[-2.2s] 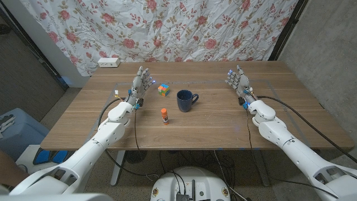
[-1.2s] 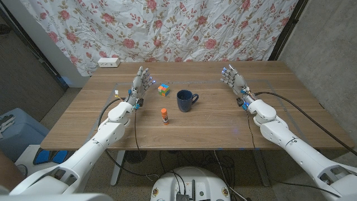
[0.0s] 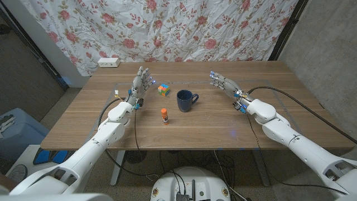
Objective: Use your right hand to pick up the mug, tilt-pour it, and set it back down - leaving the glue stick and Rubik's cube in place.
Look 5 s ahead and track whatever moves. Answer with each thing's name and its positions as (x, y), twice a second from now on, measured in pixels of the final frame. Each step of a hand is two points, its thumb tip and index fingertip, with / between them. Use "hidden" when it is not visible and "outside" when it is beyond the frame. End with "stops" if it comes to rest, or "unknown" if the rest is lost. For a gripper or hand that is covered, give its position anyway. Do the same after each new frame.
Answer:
right robot hand: (214, 76)/(211, 72) (208, 82)/(207, 71) (203, 86)/(202, 74) (198, 92)/(196, 77) (195, 96)/(192, 80) (193, 98)/(191, 82) (192, 100)/(189, 83) (190, 102)/(188, 84) (189, 103)/(187, 85) (187, 104)/(185, 85) (186, 105)/(183, 86)

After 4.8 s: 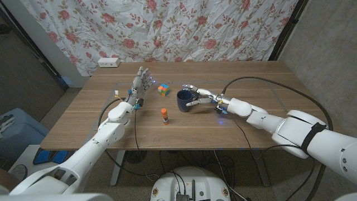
dark blue mug: (186, 100) (186, 100) (186, 100) (186, 100) (185, 101) (185, 102) (186, 102) (186, 100) (187, 98) (188, 96) (191, 94)

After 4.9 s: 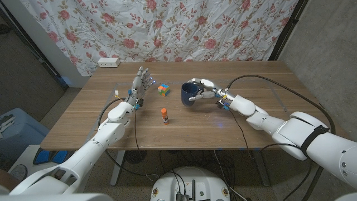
dark blue mug: (190, 94) (194, 92) (197, 91) (198, 91) (200, 89) (201, 88) (203, 88) (205, 87) (206, 86) (208, 86) (210, 86)
right robot hand: (189, 99)/(188, 82) (194, 97)/(192, 80) (196, 98)/(194, 80) (198, 97)/(195, 79) (199, 96)/(197, 78) (201, 96)/(197, 78) (202, 96)/(198, 77) (204, 95)/(199, 76) (206, 95)/(200, 76) (208, 95)/(201, 76) (209, 95)/(202, 76)

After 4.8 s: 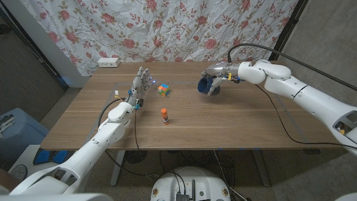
right robot hand: (209, 94)/(202, 76) (211, 95)/(203, 77) (212, 96)/(205, 78) (214, 96)/(205, 78) (214, 96)/(205, 79) (213, 95)/(205, 78) (212, 94)/(205, 76) (211, 93)/(205, 74) (209, 91)/(206, 72) (208, 88)/(208, 69) (207, 86)/(210, 68)

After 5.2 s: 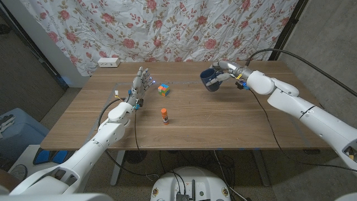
dark blue mug: (211, 80) (210, 81) (210, 82) (210, 83) (206, 85) (204, 87) (202, 89) (201, 91) (200, 92) stops
right robot hand: (206, 85)/(210, 68) (206, 85)/(211, 69) (205, 85)/(211, 71) (205, 85)/(211, 72) (201, 88)/(209, 74) (199, 90)/(206, 76) (197, 92)/(205, 79) (196, 94)/(203, 80) (195, 95)/(202, 81) (194, 96)/(201, 82) (194, 97)/(200, 83)

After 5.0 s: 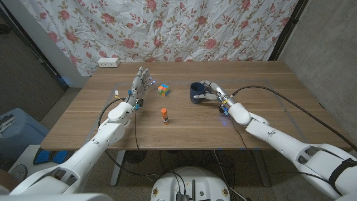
right robot hand: (194, 97)/(200, 83) (193, 97)/(199, 82) (193, 96)/(198, 82) (192, 96)/(197, 82) (192, 96)/(196, 82) (192, 96)/(195, 81) (193, 94)/(196, 80) (196, 87)/(198, 76) (201, 81)/(202, 74) (207, 76)/(208, 71) (213, 71)/(214, 67)

